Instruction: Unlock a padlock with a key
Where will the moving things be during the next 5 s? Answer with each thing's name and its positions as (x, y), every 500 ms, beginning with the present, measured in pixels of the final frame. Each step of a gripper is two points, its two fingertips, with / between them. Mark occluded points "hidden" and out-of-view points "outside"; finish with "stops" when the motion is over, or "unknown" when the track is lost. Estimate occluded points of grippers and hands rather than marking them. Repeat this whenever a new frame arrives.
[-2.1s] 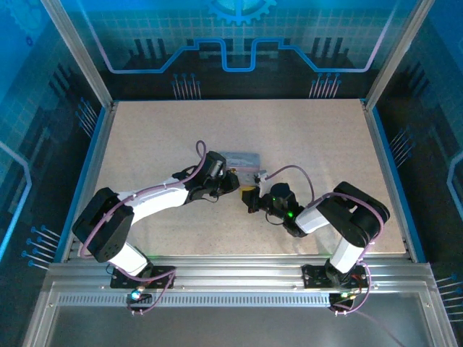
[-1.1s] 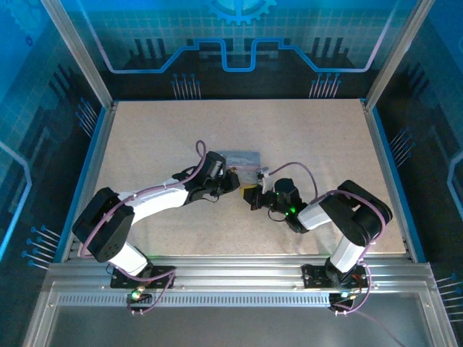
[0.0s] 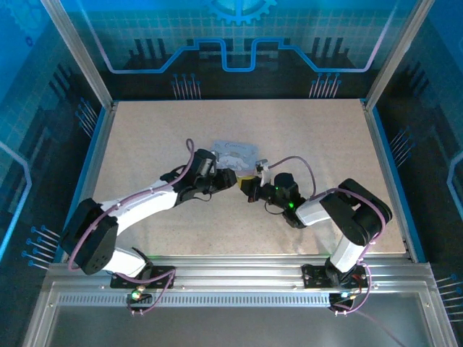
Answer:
light blue cartoon tin box: (233, 162) (233, 162) (232, 162) (231, 163) (228, 168) (225, 172) stops
small teal padlock with key: hidden hidden hidden (227, 181) (223, 185) (219, 189) hidden hidden hidden hidden hidden
robot's left gripper: (224, 179)/(234, 176) (204, 178)/(224, 173) (190, 163)/(211, 157) (197, 165)/(214, 160) (193, 174)/(210, 168) (193, 179)/(213, 177) (204, 193)/(223, 198) (212, 189)/(228, 195) (214, 188)/(228, 192) (217, 187)/(225, 190) (219, 187)/(225, 189)
robot's right gripper: (240, 179)/(240, 179) (239, 176)/(239, 176) (243, 154)/(243, 154) (243, 161)/(243, 161) (237, 171)/(237, 171) (233, 175)/(233, 175) stops

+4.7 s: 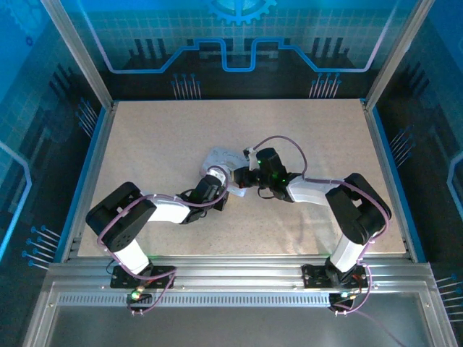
robot's left gripper: (218, 187)/(225, 189) (219, 187)/(227, 190) (221, 188)/(228, 190) (222, 188)/(227, 190) (225, 191)/(229, 192) (230, 190)/(234, 190) (233, 191)/(237, 191) stops
robot's right gripper: (235, 174)/(235, 174) (235, 174)/(235, 174) (235, 175)/(235, 175) (236, 175)/(236, 175) (241, 177)/(241, 177) (258, 189)/(258, 189) (255, 204)/(255, 203) (249, 201)/(249, 201) (245, 201)/(245, 200) stops

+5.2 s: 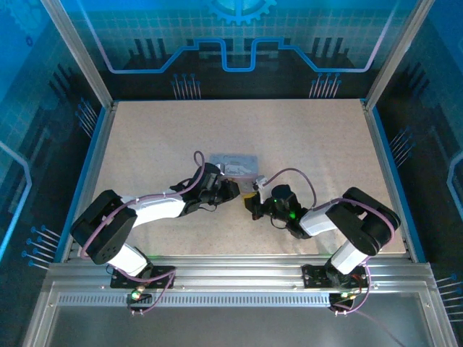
light blue cartoon tin box: (234, 174) (234, 172) (231, 171) (229, 170) (226, 171) (223, 176) stops
small teal padlock with key: (231, 182) (231, 179) hidden hidden (227, 192) (221, 199) stops
robot's left gripper: (235, 189)/(239, 187) (234, 186)/(238, 185) (233, 182)/(237, 180) (229, 183)/(237, 180) (210, 183)/(223, 175) (207, 196)/(214, 188) (214, 198)/(219, 191) (222, 197)/(224, 193) stops
robot's right gripper: (244, 197)/(245, 197) (243, 193)/(243, 193) (240, 187)/(240, 186) (235, 190)/(236, 189) (234, 196)/(234, 196) (228, 203)/(228, 203) (227, 203)/(228, 203) (227, 204)/(228, 205) (227, 204)/(228, 204) (228, 199)/(235, 200) (235, 195)/(251, 186)

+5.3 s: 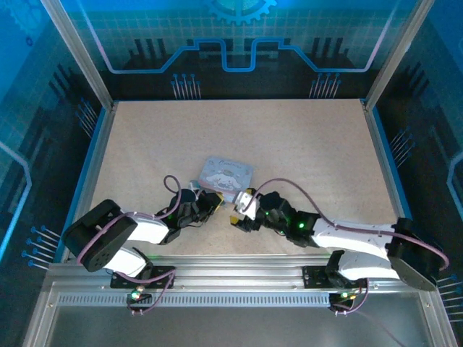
small teal padlock with key: (220, 197) hidden hidden hidden hidden hidden (224, 194) (227, 195) (228, 197) stops
robot's left gripper: (221, 196)/(221, 195) (219, 194)/(220, 193) (219, 193)/(220, 192) (219, 193)/(220, 193) (219, 192)/(219, 191) (219, 188)/(219, 188) (217, 194)/(222, 188) (203, 194)/(213, 183) (186, 185)/(199, 173) (195, 174)/(210, 165) (202, 176)/(212, 170)
robot's right gripper: (233, 213)/(244, 194) (227, 216)/(233, 199) (223, 209)/(227, 199) (224, 204)/(226, 201) (225, 201)/(225, 201) (226, 198)/(226, 197) (231, 197)/(231, 197) (235, 197)/(235, 197) (234, 201)/(234, 201) (234, 205)/(234, 205) (231, 203)/(240, 203)

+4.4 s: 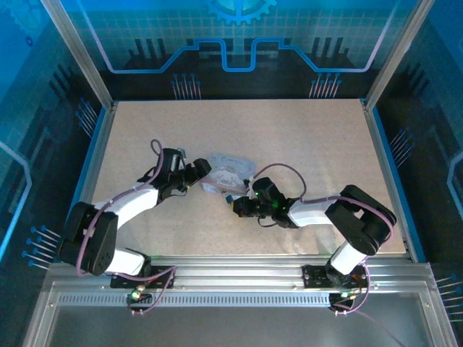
robot's left gripper: (192, 176)/(207, 166) (201, 175)/(213, 169) (201, 182)/(211, 177) (201, 187)/(211, 181) (201, 187)/(211, 181) (201, 187)/(211, 181) (201, 187)/(211, 181) (201, 187)/(211, 181) (201, 187)/(211, 181) (201, 187)/(211, 181) (204, 189)/(214, 183)
robot's right gripper: (234, 205)/(234, 205) (232, 204)/(239, 205) (235, 190)/(247, 190) (236, 191)/(247, 190) (230, 196)/(239, 196) (225, 193)/(232, 193) (226, 193)/(231, 193) (229, 194)/(231, 194) (230, 194)/(232, 194) (233, 195)/(233, 195) (236, 195)/(237, 195)

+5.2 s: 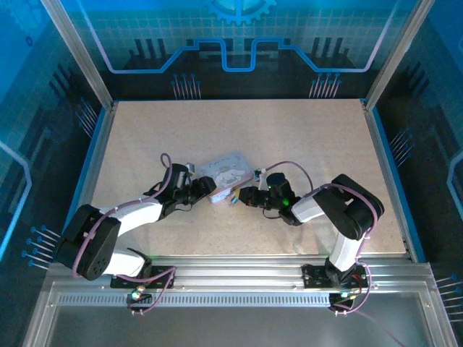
small teal padlock with key: (234, 199) (239, 192) (253, 204) (264, 219) (265, 226) stops
robot's left gripper: (205, 189)/(214, 183) (202, 191)/(215, 184) (187, 186)/(204, 176) (178, 187)/(196, 176) (177, 187)/(195, 176) (177, 187)/(195, 176) (170, 179)/(189, 168) (144, 165)/(170, 156) (142, 166)/(169, 159) (148, 159)/(174, 158) (150, 160)/(175, 160)
robot's right gripper: (238, 192)/(238, 192) (243, 187)/(243, 187) (255, 196)/(256, 196) (267, 213)/(268, 213) (265, 217)/(266, 217) (265, 217)/(269, 216) (271, 196)/(290, 195) (305, 173)/(330, 176) (311, 170)/(336, 174) (303, 165)/(327, 165) (301, 161)/(324, 160)

